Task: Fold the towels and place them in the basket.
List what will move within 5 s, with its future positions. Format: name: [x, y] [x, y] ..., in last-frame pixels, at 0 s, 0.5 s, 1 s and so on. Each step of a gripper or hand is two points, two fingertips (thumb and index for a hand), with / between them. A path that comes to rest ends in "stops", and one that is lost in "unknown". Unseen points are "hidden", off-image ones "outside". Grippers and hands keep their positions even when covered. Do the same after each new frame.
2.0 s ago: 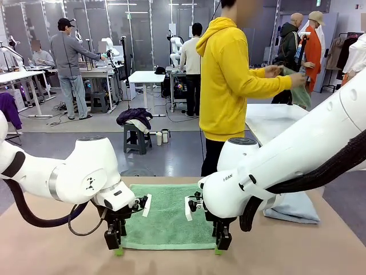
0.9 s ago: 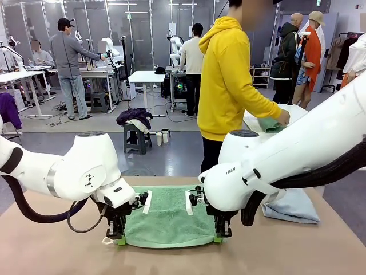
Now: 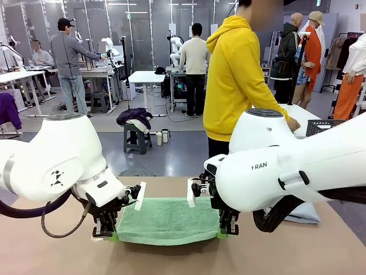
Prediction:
green towel with loop: [169, 221] [170, 220] [170, 218] [170, 215] [170, 215] [170, 214] [170, 214] stops
hand on the left: [299, 126]/[296, 132] outside outside outside outside outside outside outside outside [309, 142]/[305, 148] [302, 143]/[303, 150]
robot's left gripper: [115, 239]/[116, 237] [115, 238]/[116, 236] [125, 210]/[125, 209] [131, 197]/[132, 196] [129, 201]/[129, 200] [129, 201]/[129, 200] [130, 201]/[130, 200] [132, 201]/[132, 200] [135, 198]/[135, 197] [135, 197]/[135, 196] [134, 199]/[133, 194]
robot's right gripper: [220, 237]/[220, 238] [219, 236]/[219, 237] [214, 211]/[214, 212] [207, 197]/[207, 197] [207, 198]/[206, 199] [209, 200]/[209, 200] [209, 200]/[209, 200] [210, 202]/[209, 202] [209, 200]/[209, 200] [210, 200]/[210, 200] [210, 194]/[207, 202]

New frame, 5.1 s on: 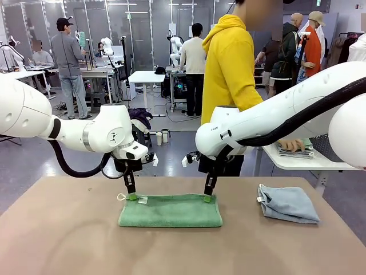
plain green towel: [293, 140] [293, 140] [293, 140] [293, 140] [292, 139] [290, 136] [288, 135] hidden hidden hidden hidden
dark plastic basket: [345, 140] [345, 140] [345, 140] [345, 140] [345, 140] [344, 140] [324, 132] hidden hidden hidden hidden
hand on the left: [301, 143]/[303, 151] outside [236, 152]/[232, 156] outside [293, 148]/[292, 155] [296, 148]/[294, 155] [295, 146]/[296, 152] outside outside outside outside
robot's left gripper: [134, 199]/[133, 192] [131, 196]/[130, 186] [128, 198]/[125, 186] [119, 209]/[109, 197] [108, 216]/[97, 202] [111, 212]/[100, 198] [89, 226]/[74, 210] [80, 222]/[65, 205] stops
robot's right gripper: [210, 192]/[206, 202] [210, 185]/[206, 197] [214, 187]/[204, 197] [217, 193]/[199, 198] [220, 198]/[201, 202] [219, 197]/[200, 201] [226, 196]/[202, 196] [226, 198]/[202, 196] [228, 203]/[204, 201] [228, 207]/[205, 205] [229, 208]/[205, 207]

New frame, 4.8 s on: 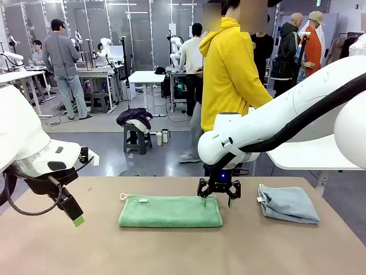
green towel with loop: [170, 211] [170, 211] [172, 212] [174, 212] [179, 212] [194, 210] [205, 207] [197, 208] [192, 208] [187, 209] [185, 210]
hand on the right: outside [265, 107]/[273, 105] [265, 107]/[272, 105] [264, 106]/[271, 105] [263, 106]/[270, 105] [260, 111]/[265, 109] outside outside outside outside outside
robot's right gripper: [229, 208]/[205, 206] [227, 211]/[207, 210] [217, 212]/[215, 212] [216, 211]/[214, 211] [217, 209]/[216, 209] [236, 197]/[235, 198] [239, 185]/[237, 185] [212, 182]/[211, 182] [189, 186]/[188, 186] [179, 193]/[178, 193] [173, 198]/[171, 198]

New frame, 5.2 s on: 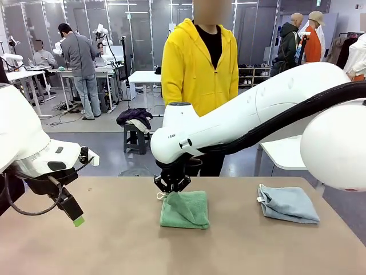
robot's right gripper: [171, 199]/[170, 199] [171, 202]/[164, 202] [178, 199]/[155, 199] [177, 196]/[154, 196] [177, 196]/[153, 196] [177, 196]/[153, 196] [177, 196]/[153, 196] [177, 196]/[153, 196] [193, 193]/[169, 189] [214, 196]/[193, 185] [215, 200]/[198, 187]

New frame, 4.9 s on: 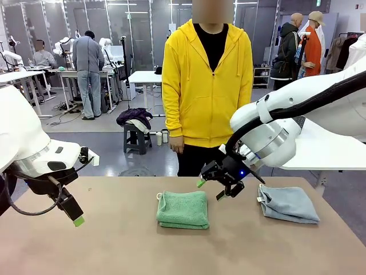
green towel with loop: [183, 210] [183, 210] [183, 210] [183, 210] [182, 210] [179, 210] [178, 210] [176, 209] [177, 209] [190, 204] [211, 193]
robot's right gripper: [216, 199]/[198, 186] [216, 204]/[200, 189] [214, 209]/[200, 193] [208, 211]/[195, 195] [202, 213]/[189, 197] [199, 212]/[189, 200] [194, 208]/[191, 205] [192, 206]/[192, 205] [193, 206]/[192, 205] [201, 194]/[200, 193] [219, 180]/[218, 179]

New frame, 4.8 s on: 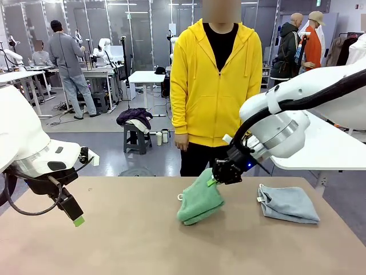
green towel with loop: [201, 198] [227, 185] [252, 175] [265, 173] [271, 177] [277, 187] [281, 194] [283, 196] stops
hand on the left: [188, 146]/[186, 151] [184, 146]/[182, 151] [178, 148]/[176, 153] [170, 152]/[168, 156] [165, 154]/[163, 159] [166, 155]/[164, 160] [171, 155]/[169, 160] [180, 157]/[179, 162] [188, 159]/[186, 164] [196, 160]/[194, 164] [198, 157]/[195, 162]
hand on the right: outside outside [228, 147]/[228, 152] [221, 147]/[222, 152] [217, 147]/[218, 152] [218, 148]/[219, 153] [224, 151]/[225, 156] [233, 155]/[234, 159] [242, 158]/[242, 164] [245, 161]/[243, 166] [255, 159]/[255, 164]
robot's right gripper: [211, 185]/[210, 185] [234, 169]/[233, 168] [257, 155]/[256, 154] [270, 154]/[269, 153] [276, 157]/[275, 157] [285, 172]/[284, 171] [300, 186]/[295, 184] [306, 189]/[292, 181] [313, 180]/[293, 170] [310, 169]/[288, 163] [309, 170]/[287, 164]

